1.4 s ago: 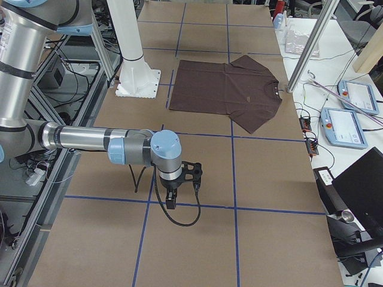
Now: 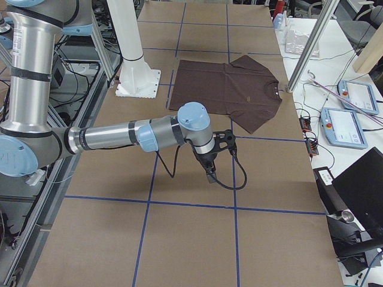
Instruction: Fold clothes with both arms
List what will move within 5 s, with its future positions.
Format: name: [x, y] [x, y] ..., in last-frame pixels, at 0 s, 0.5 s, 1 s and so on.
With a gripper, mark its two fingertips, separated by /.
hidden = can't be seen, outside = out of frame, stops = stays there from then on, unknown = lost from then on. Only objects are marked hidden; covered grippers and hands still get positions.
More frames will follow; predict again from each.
robot's right gripper: [211, 159]/[215, 179] [233, 137]/[237, 157] [251, 122]/[253, 137] [253, 118]/[253, 130] [250, 123]/[250, 133] [251, 126]/[251, 135] [252, 128]/[252, 136] [252, 128]/[252, 135] [252, 130]/[252, 130] [254, 115]/[254, 116] [249, 102]/[249, 102]

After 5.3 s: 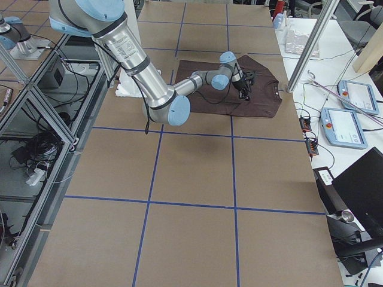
robot's left gripper: outside outside outside outside [236, 13]/[232, 17] [242, 33]/[242, 35] [246, 48]/[247, 51] [246, 54]/[247, 56] [246, 55]/[246, 57] stops
robot's right gripper: [248, 100]/[248, 100] [250, 99]/[250, 99] [252, 96]/[251, 97] [257, 86]/[255, 95] [254, 92]/[255, 104] [249, 114]/[254, 130] [248, 121]/[253, 138] stops

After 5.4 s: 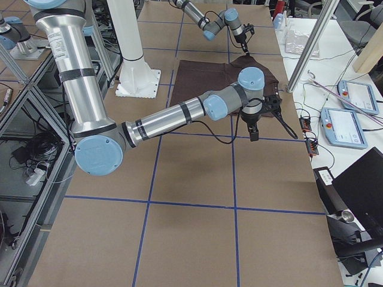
robot's left gripper: [247, 57]/[247, 57] [246, 67]/[246, 67] [245, 69]/[245, 70] [238, 59]/[237, 65] [221, 53]/[219, 58] [197, 55]/[196, 60] [183, 60]/[183, 63] [181, 60]/[182, 63] stops
robot's right gripper: [248, 123]/[253, 140] [249, 122]/[253, 139] [249, 121]/[253, 138] [241, 110]/[242, 126] [213, 94]/[209, 108] [183, 86]/[178, 98] [175, 85]/[169, 97] stops

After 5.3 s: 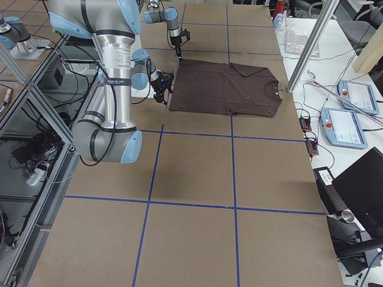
dark brown T-shirt: [226, 88] [226, 88] [226, 88] [226, 88] [226, 88] [226, 88] [225, 87] [224, 87] [224, 86] [207, 80] [210, 81]
robot's left gripper: [180, 62]/[180, 62] [180, 61]/[180, 62] [180, 61]/[180, 62] [180, 61]/[180, 61] [180, 61]/[180, 61] [180, 61]/[180, 61] [180, 61]/[180, 61] [180, 61]/[180, 61] [177, 57]/[177, 57] [168, 35]/[168, 35] [176, 35]/[176, 36]
robot's right gripper: [172, 94]/[166, 104] [172, 100]/[167, 108] [171, 104]/[167, 111] [170, 106]/[167, 112] [170, 106]/[167, 112] [171, 106]/[169, 111] [172, 107]/[169, 112] [171, 109]/[171, 110] [172, 100]/[172, 100] [162, 81]/[162, 82] [169, 77]/[169, 78]

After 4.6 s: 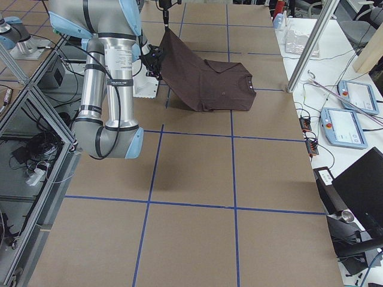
dark brown T-shirt: [205, 80] [210, 82] [216, 82] [220, 83] [222, 83] stops
robot's left gripper: [167, 33]/[167, 33] [181, 36]/[181, 36] [208, 36]/[208, 36] [225, 48]/[225, 48] [234, 57]/[234, 57] [237, 59]/[237, 59] [237, 59]/[237, 59] [230, 48]/[229, 54] [214, 51]/[213, 54] [206, 57]/[206, 60] [203, 60]/[203, 62]
robot's right gripper: [161, 80]/[161, 80] [173, 77]/[172, 77] [198, 78]/[198, 78] [221, 90]/[221, 90] [234, 102]/[234, 102] [238, 107]/[238, 108] [238, 108]/[237, 110] [236, 100]/[233, 110] stops

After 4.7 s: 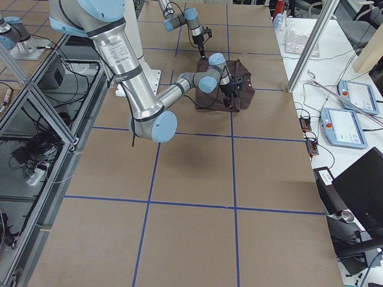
dark brown T-shirt: [224, 84] [224, 83] [223, 82] [227, 80] [236, 75] [242, 72] stops
robot's left gripper: [204, 59]/[204, 61] [203, 61]/[203, 61] [203, 60]/[203, 60] [225, 54]/[225, 54] [253, 49]/[253, 49] [259, 47]/[259, 49] [256, 41]/[254, 48] [253, 43]/[251, 49] stops
robot's right gripper: [235, 98]/[232, 109] [235, 98]/[232, 109] [235, 99]/[231, 109] [235, 99]/[231, 109] [235, 97]/[231, 108] [234, 93]/[230, 104] [234, 82]/[230, 92] [232, 84]/[228, 92] [230, 88]/[227, 95] [229, 90]/[227, 96] [228, 92]/[228, 93]

